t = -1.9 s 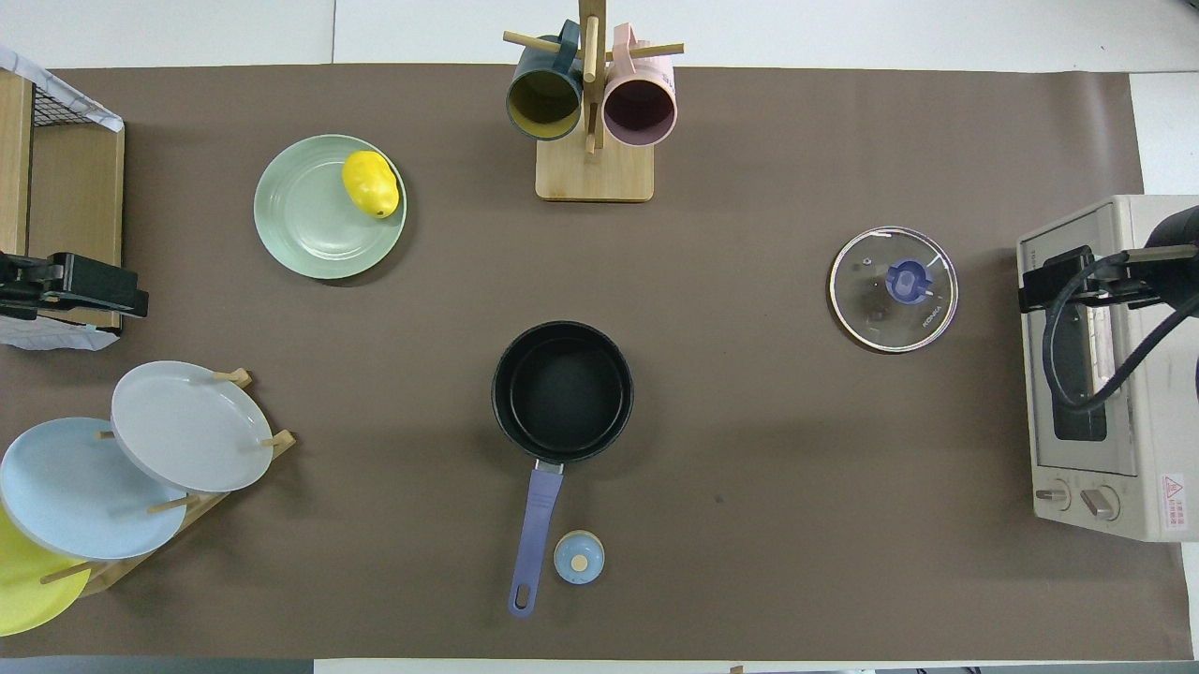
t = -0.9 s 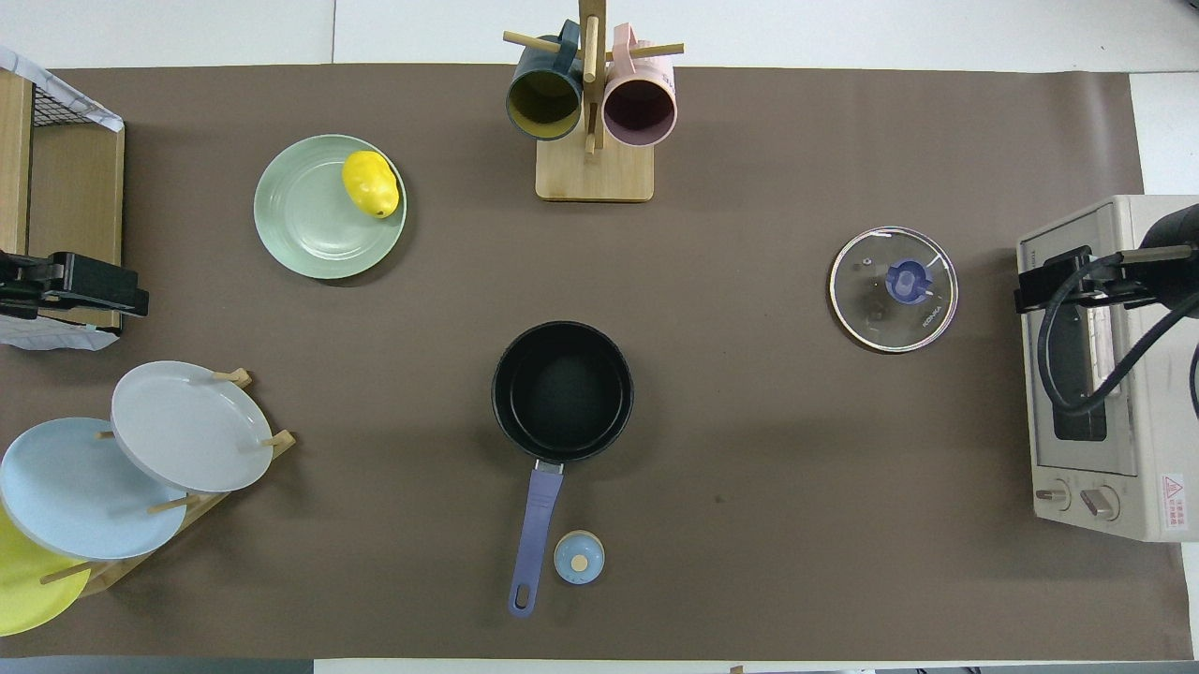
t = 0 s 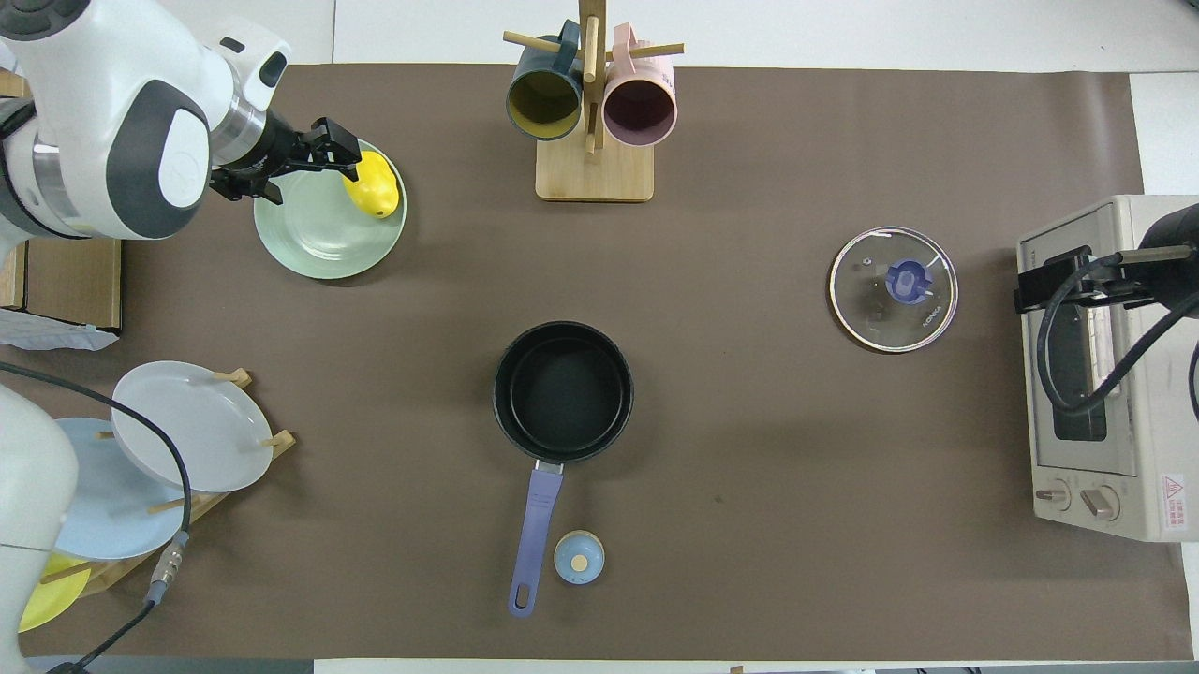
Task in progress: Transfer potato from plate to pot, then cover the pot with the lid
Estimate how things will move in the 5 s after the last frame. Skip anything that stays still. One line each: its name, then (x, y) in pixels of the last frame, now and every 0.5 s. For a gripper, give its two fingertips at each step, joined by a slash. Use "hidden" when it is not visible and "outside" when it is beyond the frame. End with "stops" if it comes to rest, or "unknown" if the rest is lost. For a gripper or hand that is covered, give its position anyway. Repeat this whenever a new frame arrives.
yellow potato: (371, 183) (371, 183) (371, 185) (371, 189) (363, 191) (350, 179) (317, 189) (453, 310) (550, 393) (562, 401) (557, 404)
robot's left gripper: (358, 168)/(291, 191) (370, 149)/(307, 172) (388, 161)/(326, 180) (389, 168)/(329, 187) (377, 172)/(338, 184) (371, 162)/(330, 175) (338, 163)/(290, 180) (460, 272)/(406, 292) (570, 366)/(522, 382) (576, 375)/(531, 389) (576, 384)/(533, 396)
robot's right gripper: (1125, 295)/(1023, 300) (1125, 295)/(1023, 300) (1097, 275)/(998, 286) (995, 252)/(913, 265) (958, 250)/(885, 266) (949, 255)/(881, 273) (939, 263)/(874, 279) (940, 269)/(876, 284) (937, 270)/(878, 283) stops

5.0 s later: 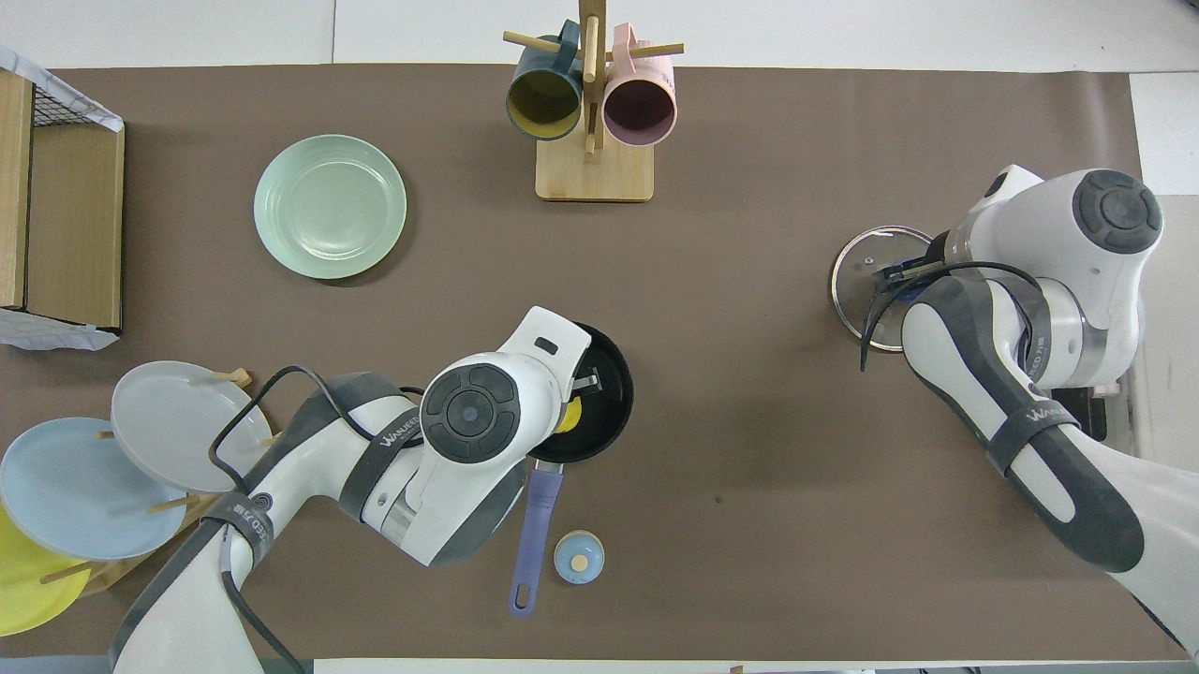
glass lid with blue knob: (896, 288) (899, 281) (878, 282) (853, 284) (799, 292) hidden hidden hidden hidden hidden hidden
robot's left gripper: (576, 385)/(534, 397) (578, 392)/(536, 402) (588, 388)/(534, 399) (553, 357)/(480, 370) (416, 294)/(327, 309) (231, 272)/(135, 272) (182, 291)/(79, 293) (141, 287)/(30, 294) (158, 284)/(52, 291) stops
robot's right gripper: (928, 272)/(883, 282) (935, 261)/(888, 273) (910, 260)/(862, 275) (889, 262)/(840, 275) (783, 284)/(727, 291) (639, 351)/(581, 349) (577, 391)/(523, 390) (580, 389)/(526, 387) stops

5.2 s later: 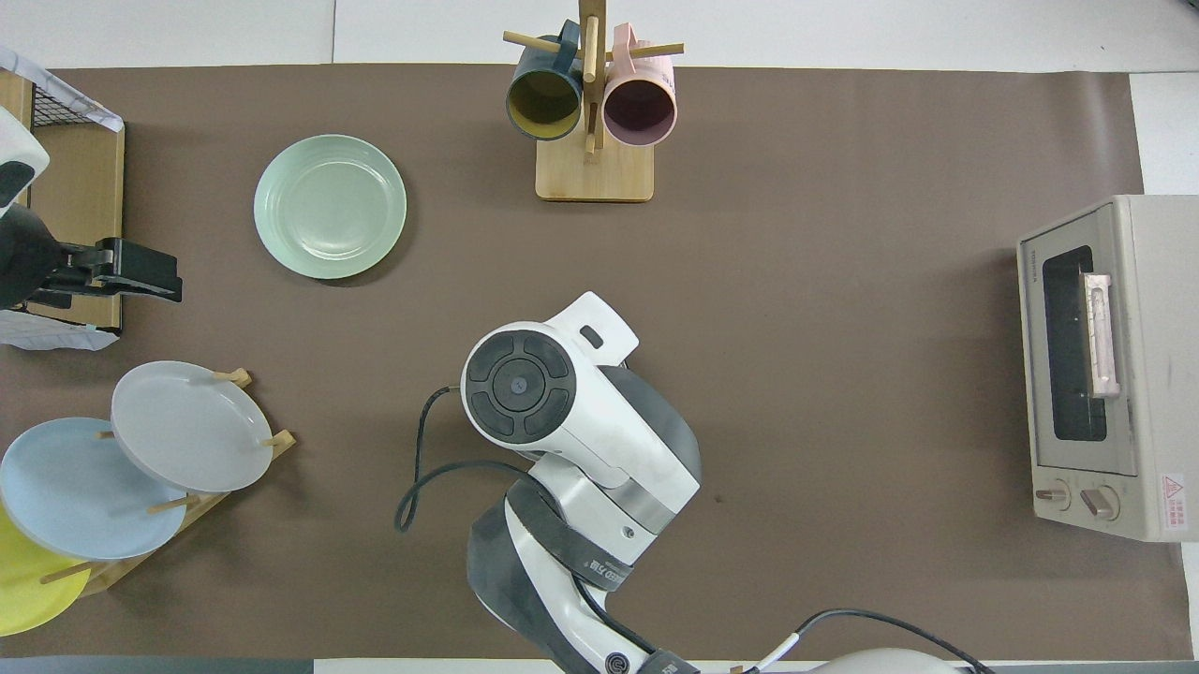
robot's right gripper: (584, 386)/(531, 385) (584, 386)/(532, 385) (586, 384)/(534, 384) (597, 384)/(522, 384) (648, 340)/(564, 339) (886, 308)/(783, 316) (1054, 314)/(944, 325) (1093, 309)/(982, 316) (1127, 305)/(1015, 315) (1144, 306)/(1031, 313) (1168, 308)/(1056, 313)

